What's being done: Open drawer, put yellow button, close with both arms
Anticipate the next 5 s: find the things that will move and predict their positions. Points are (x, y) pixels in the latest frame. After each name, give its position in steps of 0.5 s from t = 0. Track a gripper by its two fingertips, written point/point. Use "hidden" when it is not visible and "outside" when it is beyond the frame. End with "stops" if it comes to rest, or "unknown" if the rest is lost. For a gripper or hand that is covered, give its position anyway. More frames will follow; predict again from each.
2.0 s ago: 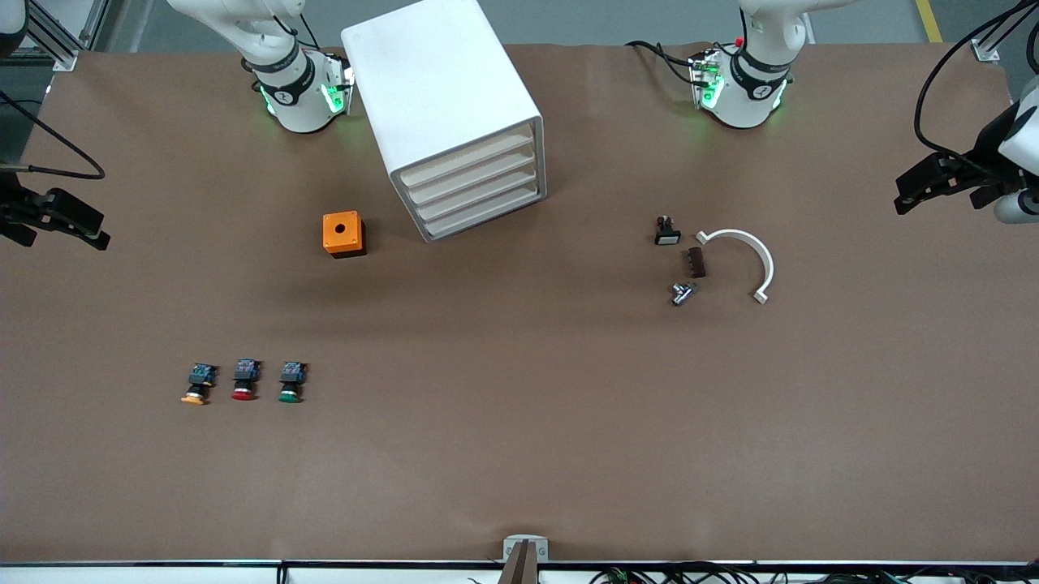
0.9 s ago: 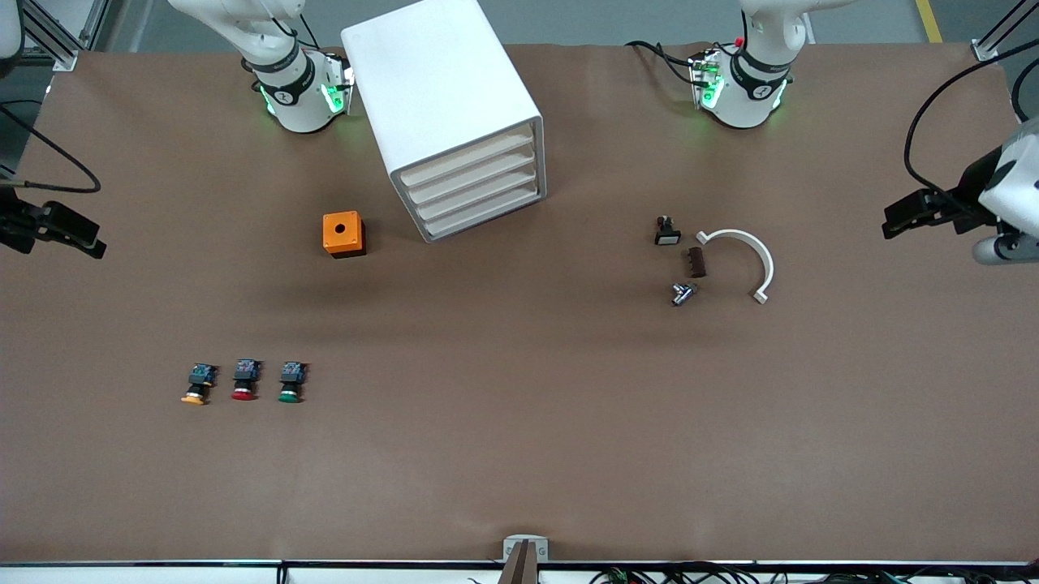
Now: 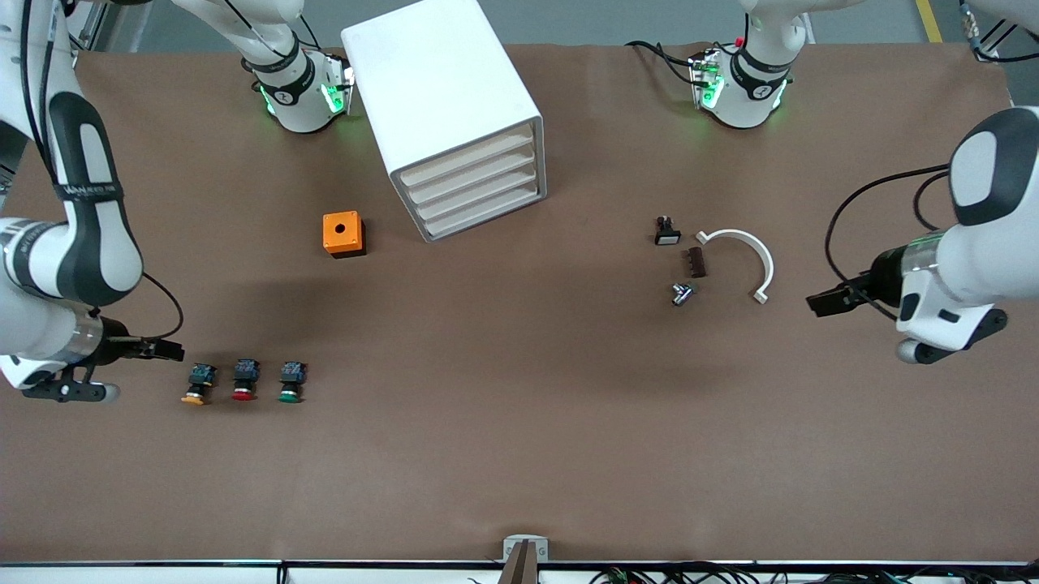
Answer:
yellow push button: (200, 384) (200, 384) (200, 384) (200, 384) (200, 384) (192, 386) (174, 386) (165, 373) (178, 345) (243, 309) (329, 267)
white cabinet drawer: (445, 107) (445, 107) (445, 107) (445, 107) (445, 107) (445, 107) (445, 107) (452, 122) (468, 158) (481, 191) (484, 198)
robot's left gripper: (809, 304)/(858, 280) (724, 312)/(751, 266) (640, 289)/(645, 239) (582, 263)/(572, 223) (538, 225)/(527, 195) (504, 194)/(496, 167) (489, 182)/(482, 156) (476, 161)/(473, 148) (492, 196)/(490, 190) (514, 251)/(512, 244) (543, 293)/(535, 260)
robot's right gripper: (132, 352)/(179, 355) (164, 361)/(205, 365) (181, 364)/(220, 368) (183, 366)/(220, 371) (196, 368)/(213, 371) (196, 367)/(213, 369) (172, 369)/(191, 370) (152, 359)/(172, 361) (177, 322)/(198, 328) (251, 281)/(271, 293) (349, 239)/(364, 257)

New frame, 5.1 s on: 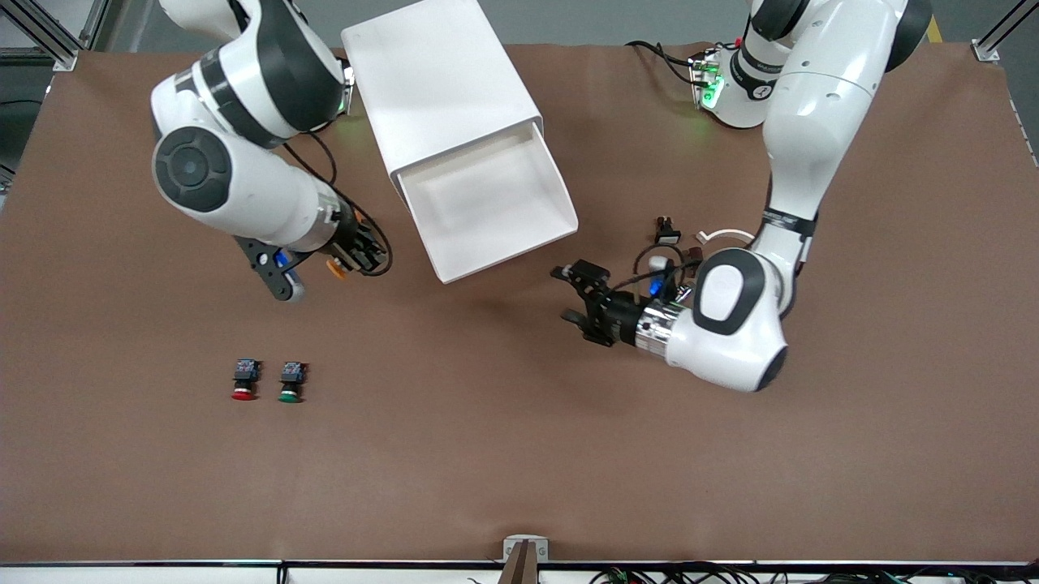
yellow push button: (347, 258) (424, 244) (478, 238) (493, 239) (495, 240) (495, 240) (495, 240) (495, 240) (495, 240) (487, 237) (472, 204)
white cabinet drawer: (484, 198) (484, 198) (484, 198) (484, 198) (484, 198) (484, 198) (484, 198) (484, 198) (484, 198) (482, 195) (469, 163)
robot's left gripper: (561, 311)/(552, 273) (631, 352)/(623, 304) (661, 355)/(660, 303) (685, 347)/(700, 296) (666, 337)/(695, 295) (617, 318)/(658, 292) (565, 322)/(611, 308) (545, 305)/(589, 288) (533, 294)/(574, 274) (506, 273)/(547, 254) (478, 242)/(521, 226)
robot's right gripper: (364, 233)/(379, 252) (442, 224)/(452, 244) (500, 222)/(506, 241) (508, 223)/(514, 243) (494, 218)/(507, 263) (406, 236)/(429, 283) (283, 252)/(318, 291) (177, 262)/(228, 282) (91, 240)/(153, 248) (45, 214)/(112, 218) (61, 202)/(126, 205)

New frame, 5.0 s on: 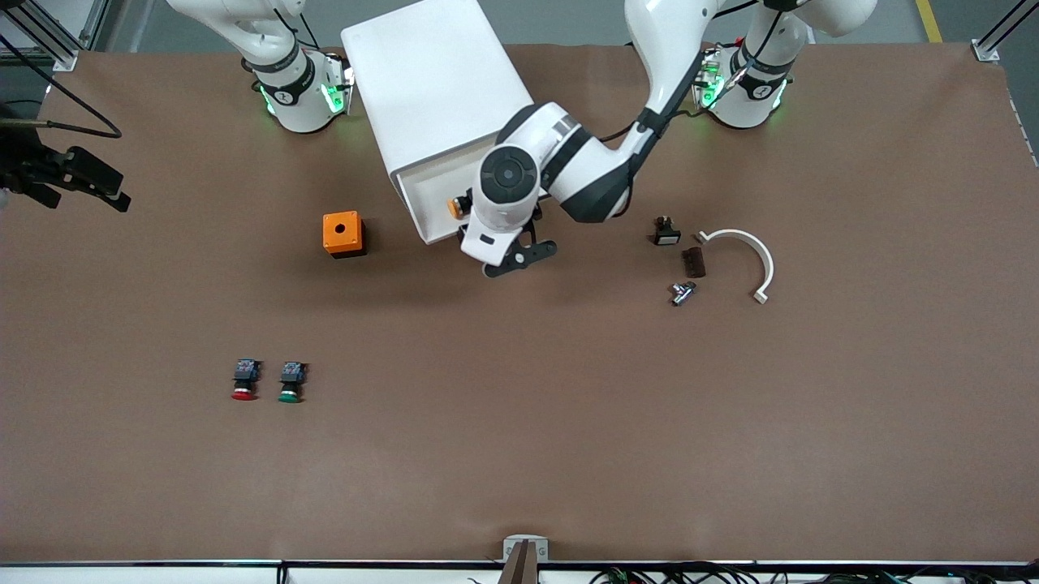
yellow push button: (471, 201) hidden hidden hidden (451, 156) stops
white cabinet drawer: (468, 161) (459, 140) (450, 120) (445, 107) stops
robot's left gripper: (476, 239)/(518, 223) (453, 203)/(495, 188) (445, 187)/(486, 173) (452, 202)/(493, 186) (537, 287)/(582, 266) (681, 346)/(730, 322) (812, 311)/(872, 293) (874, 253)/(942, 239) (892, 205)/(961, 192) (889, 202)/(958, 189) (863, 199)/(931, 188)
robot's right gripper: (61, 202)/(125, 206) (49, 204)/(114, 208) (39, 205)/(105, 210) stops

